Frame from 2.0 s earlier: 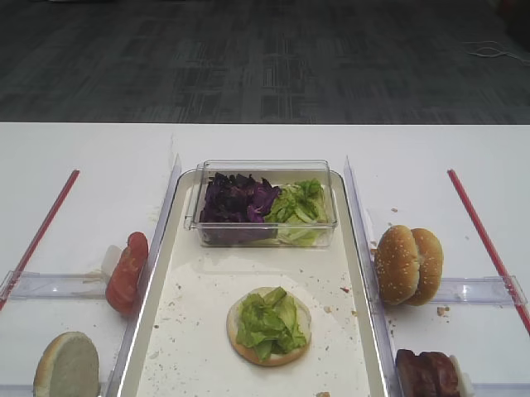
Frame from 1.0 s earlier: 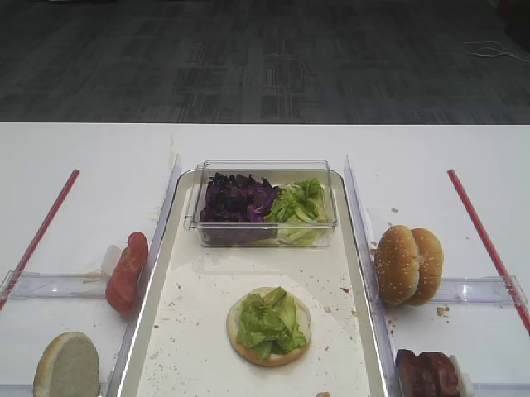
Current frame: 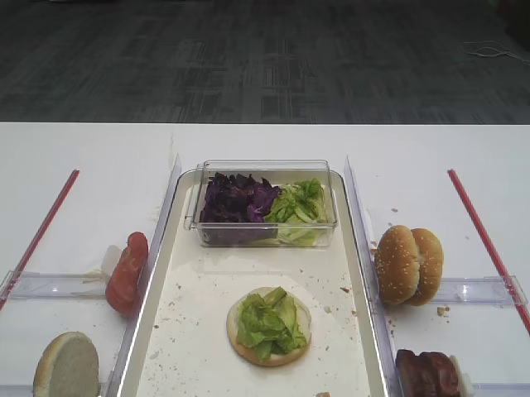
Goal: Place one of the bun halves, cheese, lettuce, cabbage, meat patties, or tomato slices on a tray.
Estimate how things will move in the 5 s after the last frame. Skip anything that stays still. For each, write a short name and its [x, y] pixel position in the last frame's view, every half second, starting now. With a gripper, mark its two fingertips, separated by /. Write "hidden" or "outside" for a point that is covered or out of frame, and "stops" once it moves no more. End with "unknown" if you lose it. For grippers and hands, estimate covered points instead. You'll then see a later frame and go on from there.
robot's left gripper: outside outside outside outside/[0, 246] [13, 241]/[54, 240] [98, 259]/[140, 259] [120, 261]/[160, 260] [123, 275]/[162, 277] [120, 272]/[158, 275] [117, 269]/[155, 273] [127, 273]/[164, 276]

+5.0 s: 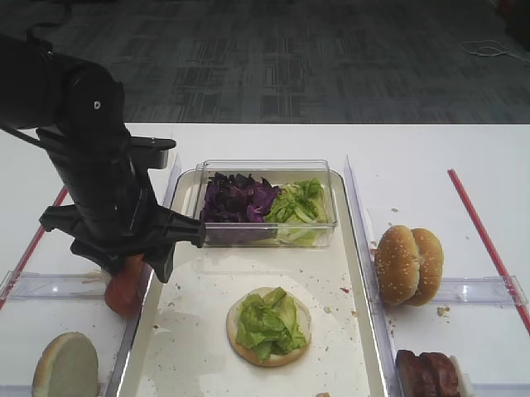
pair of red tomato slices: [131, 266] [131, 266] [131, 263] [132, 256] [132, 249] [173, 242] [240, 236] [271, 249] [277, 274] [277, 298] [277, 313]
robot's left gripper: [127, 273]/[165, 276] [129, 271]/[163, 275] [132, 276]/[159, 278] [134, 275]/[139, 275] [133, 267]/[136, 268] [127, 232]/[130, 233] [230, 252]/[233, 252] [298, 225]/[301, 224] [291, 281]/[294, 280] [286, 310]/[289, 310] [282, 317]/[290, 314]

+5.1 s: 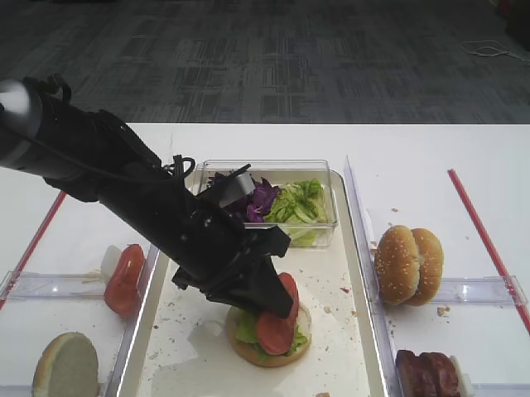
pair of red tomato slices: [277, 314] [269, 317] [264, 314] stops
green lettuce leaf: [270, 326] [267, 326] [260, 323] [258, 322] stops
robot's left gripper: [280, 317]/[293, 314] [268, 320]/[305, 309] [260, 311]/[298, 298] [240, 294]/[275, 277] [248, 233]/[284, 213] [244, 181]/[280, 156] [142, 220]/[187, 220] [77, 228]/[127, 237] outside/[16, 209] outside outside

